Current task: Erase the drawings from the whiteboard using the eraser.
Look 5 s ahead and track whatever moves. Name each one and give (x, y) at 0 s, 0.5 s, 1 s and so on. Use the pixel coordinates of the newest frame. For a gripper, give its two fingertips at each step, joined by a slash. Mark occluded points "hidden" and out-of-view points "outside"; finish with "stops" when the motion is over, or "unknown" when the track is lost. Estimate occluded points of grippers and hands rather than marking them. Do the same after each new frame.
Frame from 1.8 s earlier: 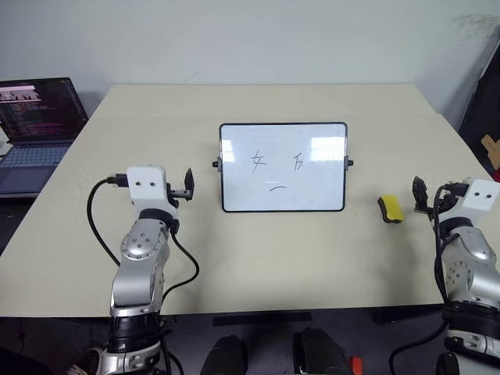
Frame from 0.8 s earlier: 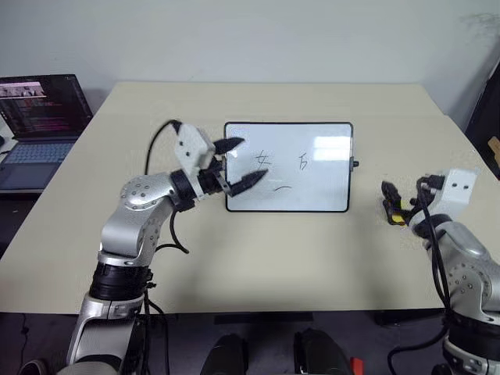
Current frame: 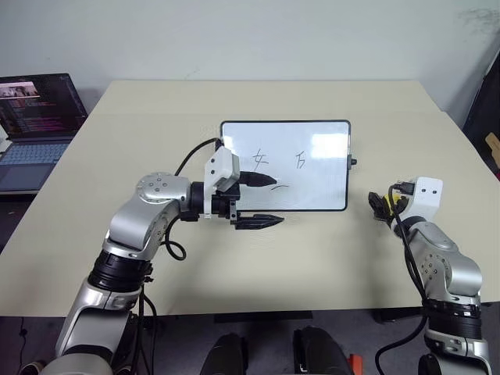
yellow and black eraser: (392, 209) (392, 209) (395, 208) (388, 201) (343, 178) (282, 151) (263, 158) (264, 158) (265, 158) (271, 163) (264, 161)
left gripper: (277, 181)/(285, 219) (292, 191)/(295, 230) (291, 189)/(294, 228) (270, 177)/(280, 210) (229, 154)/(252, 178) (213, 146)/(239, 167) (203, 151)/(231, 170) (195, 162)/(223, 180) (194, 169)/(222, 187) stops
right gripper: (370, 192)/(404, 196) (373, 198)/(407, 202) (381, 197)/(407, 201) (376, 191)/(396, 194) (330, 172)/(349, 168) (272, 152)/(287, 142) (255, 161)/(268, 150) (256, 161)/(269, 150) (257, 161)/(270, 150) (263, 167)/(276, 155) (256, 164)/(269, 153)

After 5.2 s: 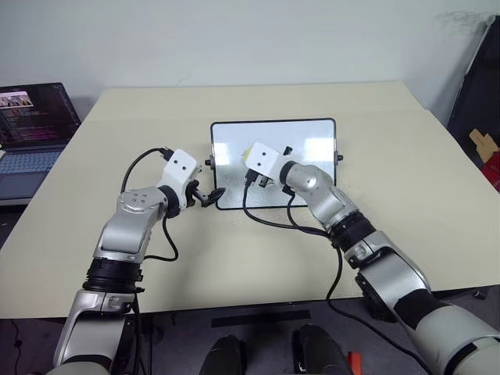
yellow and black eraser: (256, 159) (251, 154) (265, 157) (273, 159) (311, 191) (309, 176) (306, 159) (305, 177) (299, 152) (290, 165) (291, 156)
left gripper: (198, 170)/(227, 187) (208, 161)/(233, 181) (210, 155)/(236, 173) (209, 162)/(234, 180) (219, 159)/(241, 181) (242, 151)/(264, 173) (246, 151)/(267, 174) (244, 152)/(264, 175) (232, 168)/(251, 188) stops
right gripper: (248, 162)/(261, 151) (243, 157)/(255, 145) (256, 159)/(270, 148) (260, 159)/(277, 149) (295, 190)/(310, 180) (297, 176)/(312, 165) (296, 160)/(311, 149) (296, 180)/(310, 169) (291, 154)/(305, 143) (281, 167)/(295, 156) (283, 159)/(297, 148)

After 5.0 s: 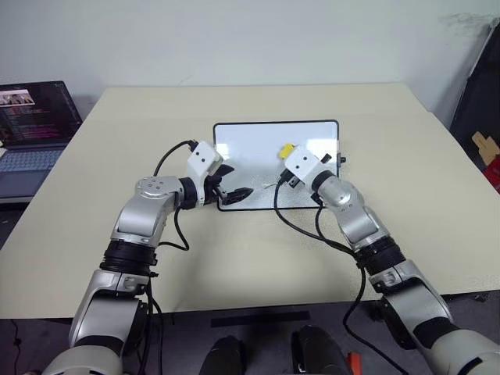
yellow and black eraser: (291, 156) (295, 169) (312, 173) (320, 216) (306, 224) (275, 189) (276, 189) (309, 187) (283, 185) (273, 186) (312, 180)
left gripper: (235, 169)/(254, 189) (236, 169)/(255, 189) (229, 172)/(249, 194) (218, 191)/(237, 215) (220, 194)/(237, 219) (228, 185)/(245, 211) (230, 186)/(247, 212) (231, 187)/(248, 213) (232, 190)/(249, 216) (229, 190)/(246, 214) (232, 193)/(249, 217)
right gripper: (283, 159)/(297, 148) (287, 171)/(301, 160) (295, 170)/(314, 162) (302, 215)/(317, 204) (293, 225)/(301, 210) (266, 193)/(271, 177) (267, 193)/(273, 179) (300, 191)/(309, 177) (274, 189)/(284, 174) (265, 190)/(271, 176) (302, 184)/(311, 168)

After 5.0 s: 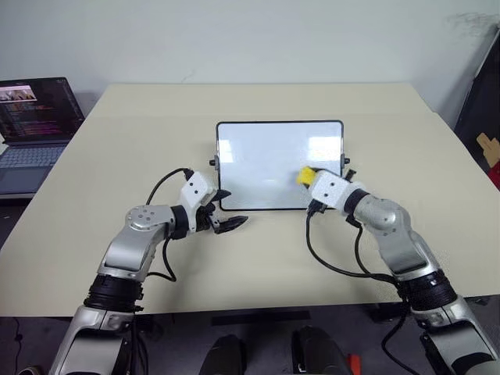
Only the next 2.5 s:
yellow and black eraser: (312, 180) (383, 211) (390, 215) (399, 216) (403, 219) (405, 220)
left gripper: (232, 193)/(249, 217) (277, 188)/(287, 222) (314, 192)/(318, 227) (340, 195)/(339, 231) (243, 185)/(265, 203) (191, 191)/(223, 201)
right gripper: (302, 184)/(311, 168) (370, 209)/(387, 201) (373, 209)/(400, 207) (379, 205)/(415, 208) (344, 220)/(377, 214) (330, 224)/(362, 215)

